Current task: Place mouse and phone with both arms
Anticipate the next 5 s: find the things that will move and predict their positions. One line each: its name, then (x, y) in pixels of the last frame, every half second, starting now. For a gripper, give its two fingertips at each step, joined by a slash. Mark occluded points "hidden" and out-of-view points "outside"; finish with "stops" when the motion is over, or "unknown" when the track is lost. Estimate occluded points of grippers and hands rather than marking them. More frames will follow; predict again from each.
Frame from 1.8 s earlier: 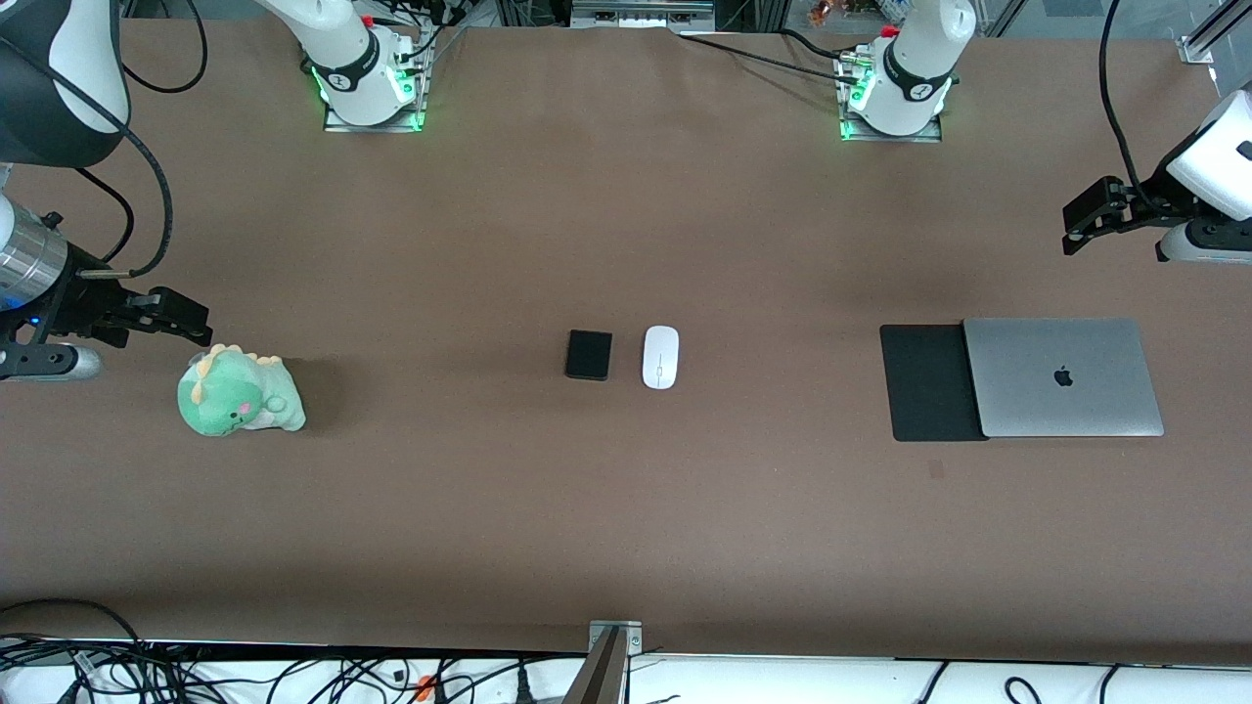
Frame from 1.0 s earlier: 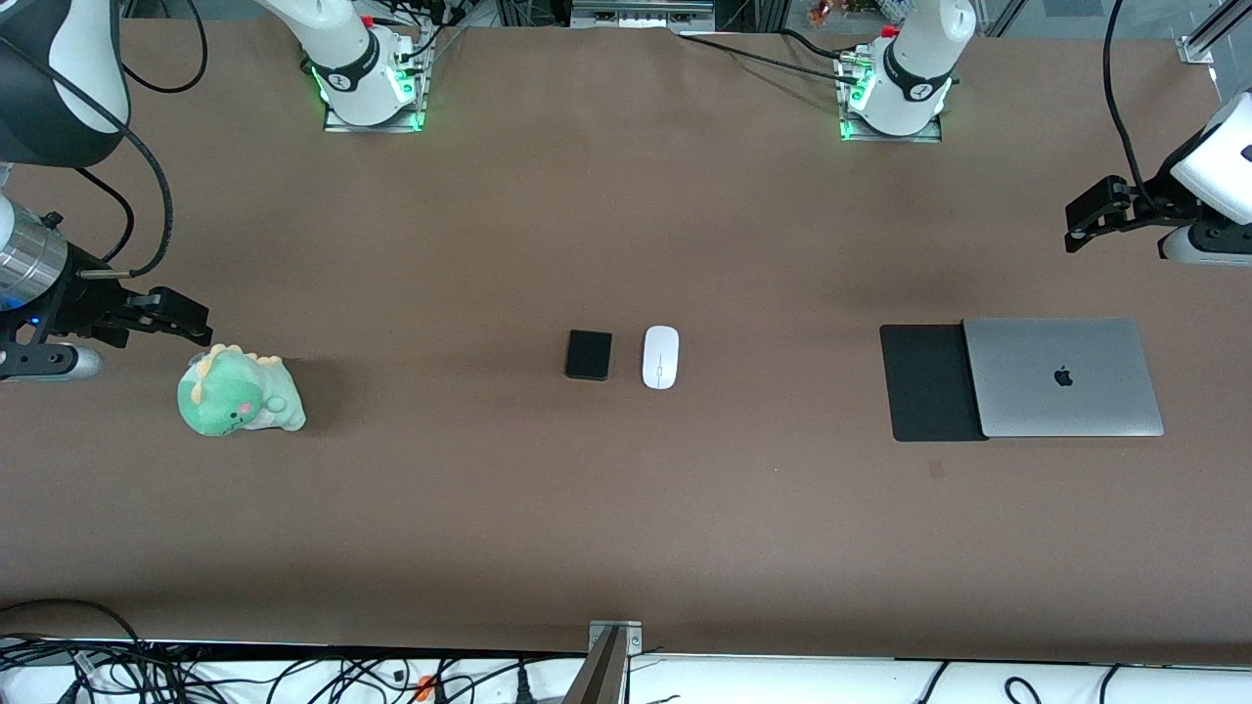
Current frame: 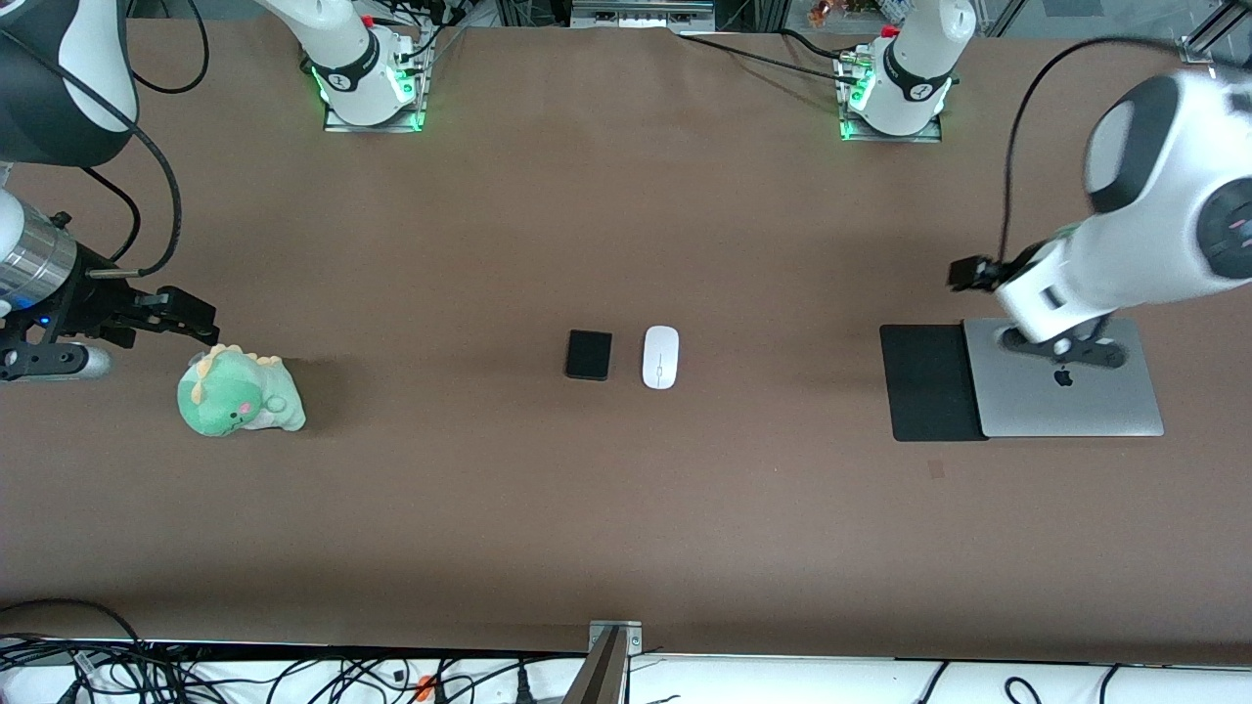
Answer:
white computer mouse: (661, 356) (661, 356) (661, 356) (661, 356) (661, 356) (661, 356) (661, 356) hidden hidden (957, 385) (936, 384)
robot's left gripper: (958, 282)/(1027, 294) (803, 330)/(864, 343) (690, 356)/(746, 371) (635, 351)/(687, 364) (629, 345)/(678, 358) (638, 357)/(675, 365) (647, 366)/(679, 372) (758, 368)/(796, 366) (920, 388)/(959, 388) (942, 389)/(976, 390) (912, 386)/(944, 388)
robot's right gripper: (136, 341)/(212, 339) (150, 341)/(226, 337) (164, 337)/(240, 332) (178, 328)/(251, 323) (183, 328)/(256, 323) (191, 329)/(263, 324) (216, 334)/(288, 326) (280, 352)/(347, 348) (371, 365)/(433, 372) (490, 357)/(546, 370) (545, 355)/(598, 365)

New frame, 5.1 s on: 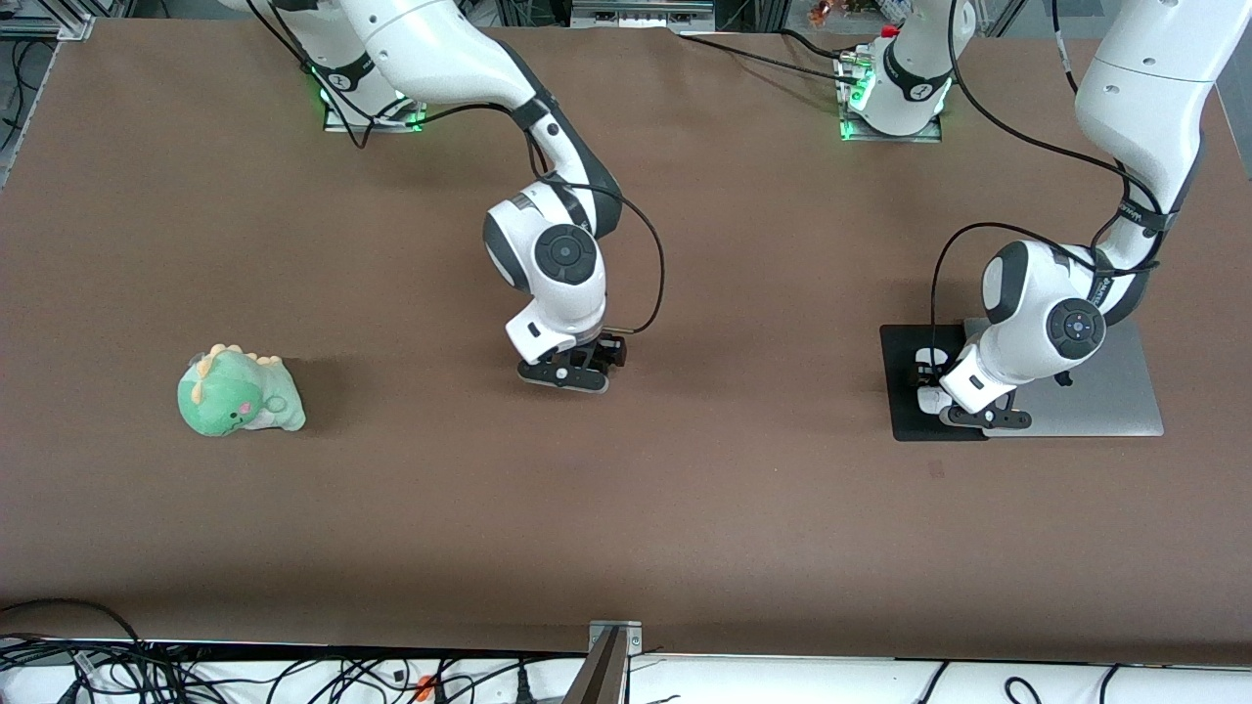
small black phone: (589, 354) (589, 354) (589, 354) (589, 354) hidden (389, 407) (371, 395) stops
robot's left gripper: (912, 385)/(945, 388) (918, 387)/(969, 391) (979, 359)/(1042, 363) (1036, 329)/(1113, 334) (1063, 291)/(1149, 293) (1071, 254)/(1158, 253) (1049, 247)/(1132, 248) stops
robot's right gripper: (552, 356)/(603, 366) (559, 355)/(608, 361) (569, 356)/(610, 360) (546, 365)/(588, 366) (468, 398)/(513, 392) (372, 407)/(419, 405) (346, 396)/(389, 396) (343, 392)/(388, 393) (337, 388)/(388, 391) (286, 396)/(340, 398) (185, 370)/(245, 370)

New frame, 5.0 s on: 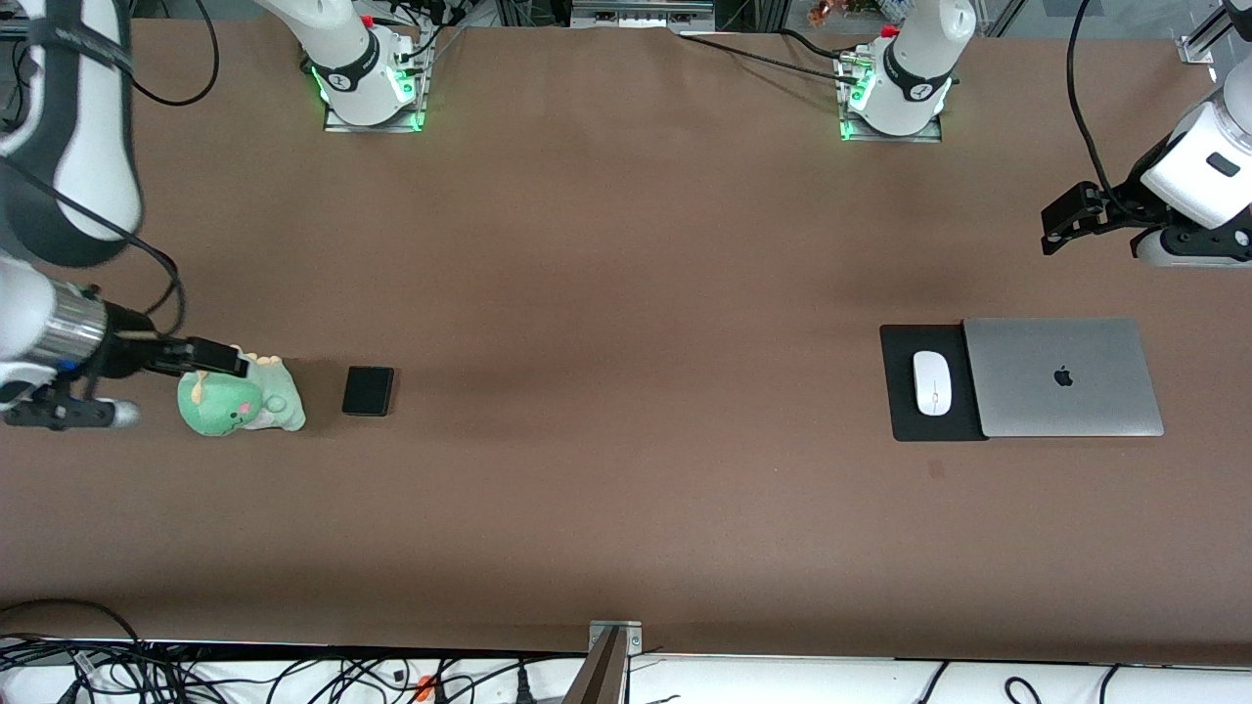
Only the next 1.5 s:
robot's right gripper: (181, 368)/(241, 369) (93, 316)/(162, 317) (41, 284)/(116, 288) (56, 284)/(129, 293)

